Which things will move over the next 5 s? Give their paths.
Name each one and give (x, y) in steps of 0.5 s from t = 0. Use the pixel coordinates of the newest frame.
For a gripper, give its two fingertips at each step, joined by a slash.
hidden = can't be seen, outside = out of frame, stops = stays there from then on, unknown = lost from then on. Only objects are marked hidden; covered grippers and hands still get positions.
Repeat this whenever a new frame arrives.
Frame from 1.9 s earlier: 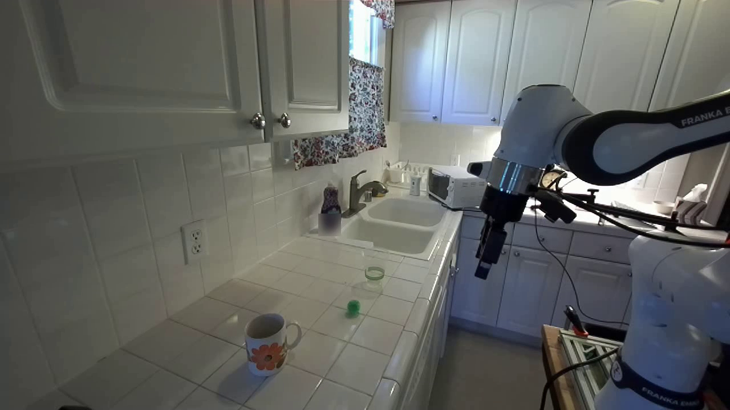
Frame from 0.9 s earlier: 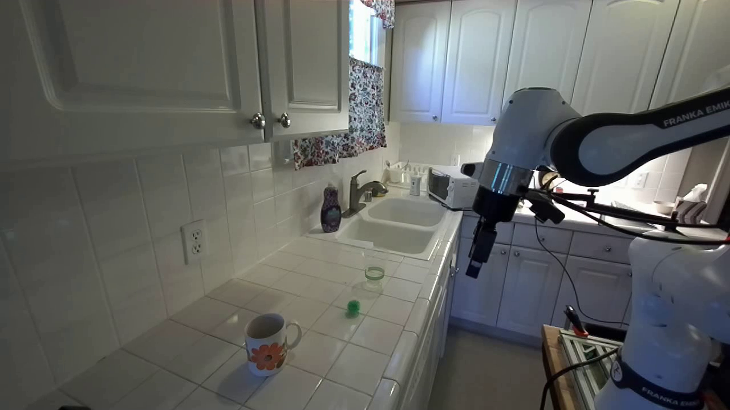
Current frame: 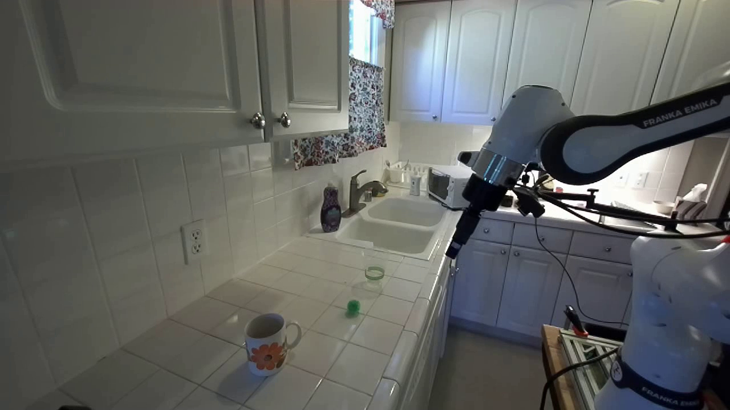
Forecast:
gripper: (455, 243)/(450, 256) (435, 234)/(429, 245) (422, 242)/(419, 253) (422, 245)/(416, 256) (407, 258)/(396, 269) (387, 259)/(375, 271) (377, 262)/(364, 275) (377, 271)/(364, 284) (374, 275)/(361, 290) (375, 279)/(362, 293) (366, 284)/(354, 300)

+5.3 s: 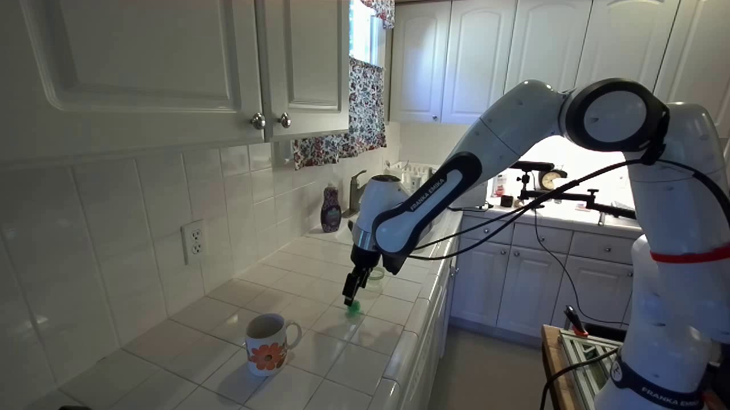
small green ball: (354, 306) (354, 306) (368, 310) (386, 314) (399, 321) (401, 325) (400, 326) (400, 326) (400, 326) (394, 325) (374, 317)
gripper: (361, 286)/(349, 304) (354, 293)/(343, 310) (354, 305)/(350, 311) (360, 301)/(360, 301) (363, 289)/(360, 294) (380, 291)/(371, 306) (395, 297)/(387, 316) (402, 307)/(395, 328) (406, 320)/(402, 339) (406, 329)/(405, 336) (404, 327)/(403, 332)

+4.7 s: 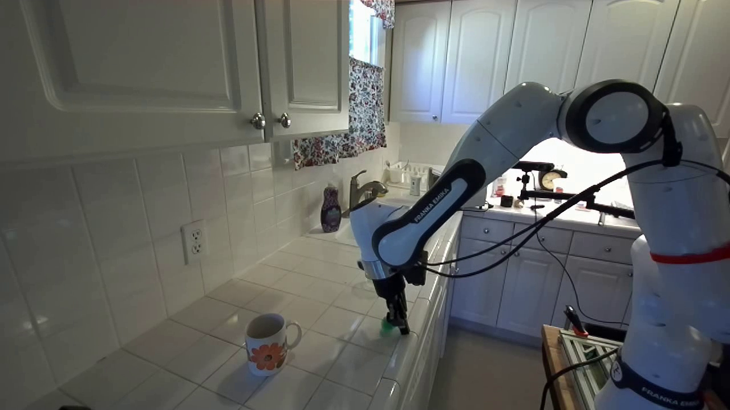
small green ball: (388, 325) (362, 311) (354, 310) (348, 311) (347, 311) (347, 310) (348, 308) (355, 297) (362, 286) (374, 265) (386, 243)
gripper: (406, 331)/(405, 332) (400, 317)/(398, 328) (380, 289)/(372, 309) (367, 283)/(357, 302) (361, 289)/(350, 309) (357, 295)/(346, 314) (349, 305)/(343, 315) (347, 306)/(344, 312) (359, 284)/(355, 289) (380, 253)/(377, 256) (388, 238)/(384, 241)

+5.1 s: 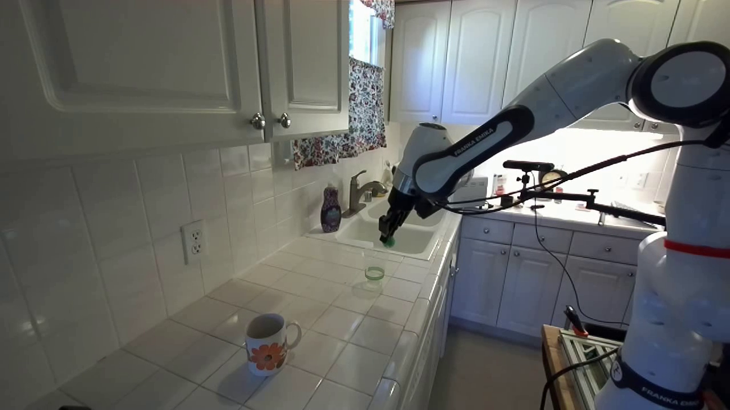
small green ball: (388, 240) (384, 239) (380, 239) (375, 246) (382, 262) (388, 272) (389, 269) (384, 263) (378, 260) stops
clear cup with green base: (375, 265) (375, 265) (375, 265) (377, 265) (385, 262) (396, 265) (400, 265) (392, 258) (384, 253) stops
gripper: (387, 238)/(383, 241) (383, 236)/(379, 238) (380, 236)/(375, 238) (372, 241)/(368, 243) (372, 243)/(360, 248) (377, 239)/(359, 246) (381, 241)/(363, 247) (402, 246)/(382, 251) (416, 240)/(397, 245) (421, 234)/(402, 238) (420, 234)/(401, 237)

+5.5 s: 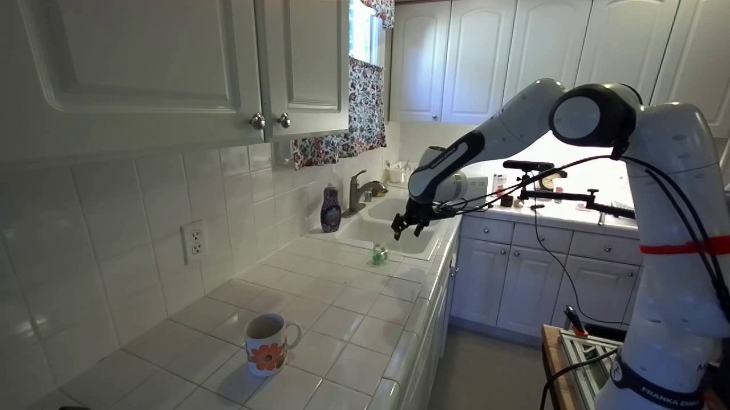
small green ball: (378, 259) (379, 260) (378, 259) (376, 259) (371, 259) (367, 249) (366, 249) (367, 249) (365, 254) stops
clear cup with green base: (382, 252) (383, 253) (382, 252) (380, 251) (376, 249) (372, 238) (369, 236) (369, 236) (368, 242) stops
gripper: (415, 235)/(397, 239) (409, 232)/(393, 238) (399, 235)/(385, 241) (391, 240)/(378, 246) (383, 240)/(376, 243) (371, 230)/(370, 230) (363, 228)/(362, 228) (362, 231)/(362, 232) (359, 239)/(358, 240) (363, 239)/(358, 248) (368, 229)/(358, 245)

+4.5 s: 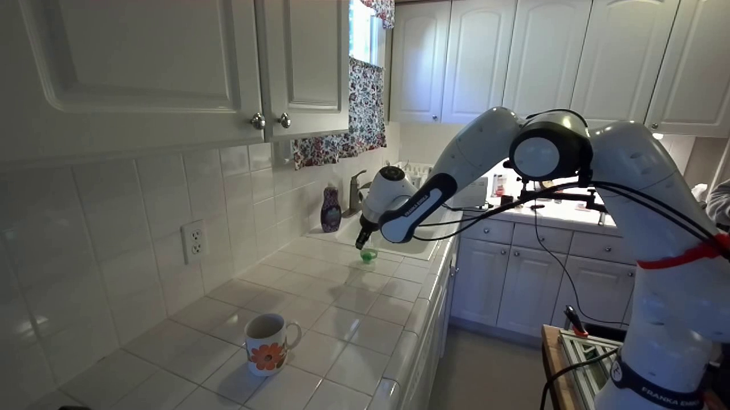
small green ball: (366, 257) (366, 257) (366, 257) (366, 257) (366, 257) (366, 257) (365, 258) (363, 258) (360, 259) (348, 260) (323, 262)
clear cup with green base: (370, 246) (370, 246) (370, 246) (370, 246) (370, 246) (370, 246) (369, 246) (366, 246) (363, 246) (348, 246) (322, 248)
gripper: (362, 240)/(358, 247) (367, 230)/(358, 246) (379, 227)/(366, 239) (384, 233)/(367, 237) (394, 235)/(376, 237) (398, 235)/(377, 234) (396, 236)/(374, 231) (387, 240)/(374, 237) (377, 238)/(375, 238) (360, 238)/(358, 238) (332, 236)/(331, 237)

